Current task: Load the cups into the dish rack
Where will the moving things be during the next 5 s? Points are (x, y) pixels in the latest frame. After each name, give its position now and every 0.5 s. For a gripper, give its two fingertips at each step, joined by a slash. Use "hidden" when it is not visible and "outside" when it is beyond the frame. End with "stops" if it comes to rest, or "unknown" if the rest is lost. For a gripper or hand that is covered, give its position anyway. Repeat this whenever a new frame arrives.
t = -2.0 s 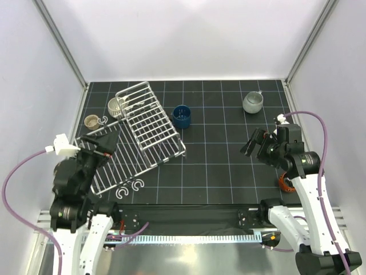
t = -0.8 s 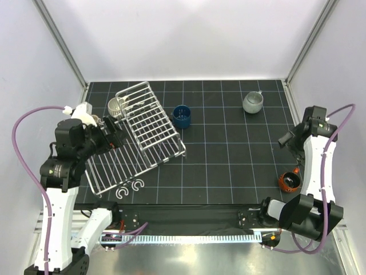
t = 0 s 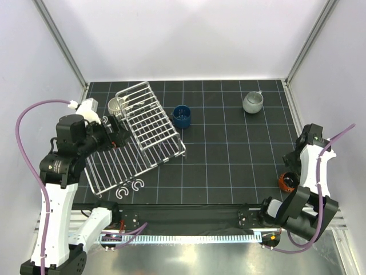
orange mug: (290, 181) (290, 181) (290, 181) (287, 182) (265, 166) (228, 137) (200, 133) (200, 139) stops
robot's left gripper: (109, 137)/(130, 133) (110, 135)/(130, 131) (110, 135)/(131, 131) (110, 136)/(130, 133) (106, 130)/(128, 127) (122, 120)/(137, 116) (166, 124)/(173, 122) (191, 123)/(197, 124) (199, 125)/(204, 126) (200, 123)/(205, 125) (202, 123)/(203, 123)
robot's right gripper: (288, 168)/(296, 180) (286, 163)/(293, 173) (280, 169)/(287, 179) (278, 178)/(281, 182) (266, 160)/(266, 160) (214, 136)/(214, 136) (198, 141)/(198, 141) (200, 148)/(200, 147) (200, 148)/(200, 148) (198, 147)/(198, 147) (198, 146)/(197, 146)

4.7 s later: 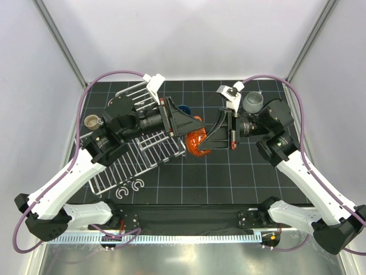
orange mug: (198, 139) (197, 138) (185, 137) (156, 136) (119, 135) (107, 141) (118, 142) (133, 143) (141, 141) (147, 139) (148, 137)
robot's left gripper: (200, 123)/(204, 124) (202, 122)/(202, 122) (194, 125)/(195, 125) (151, 113)/(152, 112) (112, 122)/(114, 121) (94, 136)/(94, 134) (111, 147)/(111, 146) (126, 144)/(126, 143) (133, 144)/(133, 142) (138, 143)/(138, 142) (140, 141)/(140, 140)
robot's right gripper: (198, 146)/(197, 146) (198, 146)/(198, 146) (194, 142)/(192, 139) (200, 135)/(208, 133) (211, 145)/(221, 143) (216, 148)/(227, 143) (219, 148)/(230, 143) (222, 148)/(234, 143) stops

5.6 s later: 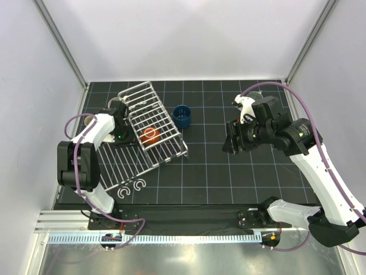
grey-green mug: (253, 102) (253, 102) hidden (253, 102) (253, 102) (253, 102) (253, 102) (253, 102) (251, 103) (223, 105) (207, 121)
robot's left gripper: (140, 145)/(139, 139) (123, 152)/(121, 137) (107, 140)/(110, 123) (103, 120)/(112, 106) (119, 118)/(133, 109) (116, 118)/(135, 115) (118, 112)/(137, 109) (113, 114)/(132, 111) (115, 126)/(135, 127) (137, 131)/(152, 129) (154, 134)/(163, 131)
robot's right gripper: (224, 149)/(237, 144) (224, 149)/(237, 144) (219, 141)/(232, 137) (231, 106)/(243, 112) (248, 96)/(258, 107) (255, 98)/(264, 109) (257, 100)/(265, 110) (257, 106)/(261, 110) (260, 110)/(260, 110) (237, 107)/(238, 107) (222, 125)/(222, 125)

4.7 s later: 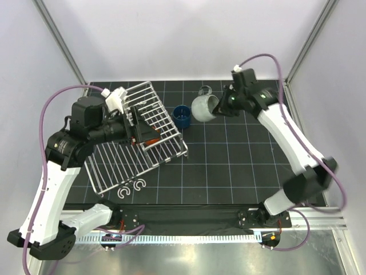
grey-green mug: (205, 106) (210, 135) (199, 155) (193, 154) (188, 149) (184, 149) (182, 148) (182, 148) (179, 153) (166, 149) (131, 129)
robot's left gripper: (147, 138)/(160, 135) (159, 128)/(163, 127) (172, 122)/(172, 124) (186, 125)/(188, 127) (188, 126)/(192, 127) (187, 124)/(191, 125) (188, 125)/(191, 125) (189, 125)/(189, 125) (184, 129)/(186, 129) (169, 127)/(171, 127) (123, 103)/(125, 101)
robot's right gripper: (216, 112)/(217, 112) (215, 138)/(215, 138) (198, 158)/(198, 158) (189, 154)/(189, 154) (187, 152)/(187, 152) (184, 151)/(184, 151) (183, 150)/(183, 150) (181, 151)/(181, 151) (181, 148)/(184, 148) (193, 147)/(200, 147) (203, 151)/(211, 149)

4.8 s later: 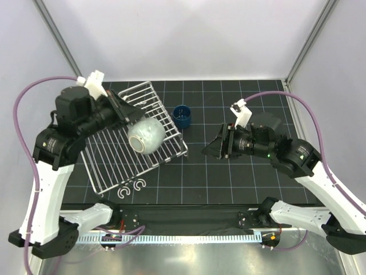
grey-green mug: (146, 135) (107, 119) (103, 126) (105, 129) (108, 130) (111, 126) (120, 129) (127, 132) (129, 131) (129, 125) (125, 125)
robot's left gripper: (142, 112)/(144, 111) (97, 106)/(98, 104) (90, 124)/(90, 121) (93, 134)/(93, 132) (97, 132)/(97, 129) (101, 128)/(101, 125) (107, 129)/(106, 127) (124, 132)/(123, 130) (123, 130)/(123, 128) (124, 126)/(123, 124) (116, 130)/(115, 128)
robot's right gripper: (203, 151)/(211, 150) (205, 149)/(214, 147) (218, 149)/(227, 146) (228, 149)/(239, 145) (232, 143)/(243, 140) (231, 142)/(243, 139) stops

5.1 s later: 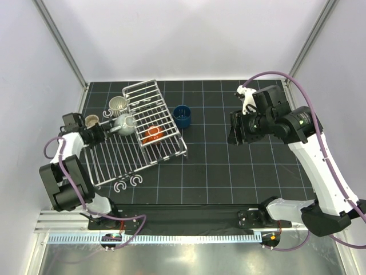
grey-green mug: (124, 125) (120, 126) (116, 127) (116, 127) (116, 127) (116, 127) (116, 127) (117, 127) (122, 126) (128, 125) (138, 121)
robot's left gripper: (115, 132)/(114, 130) (111, 136)/(109, 130) (108, 140)/(105, 128) (107, 140)/(104, 125) (106, 140)/(101, 127) (109, 139)/(105, 130) (108, 140)/(104, 131) (109, 140)/(106, 135) (110, 137)/(109, 135) (118, 131)/(118, 129) (130, 129)/(129, 127)

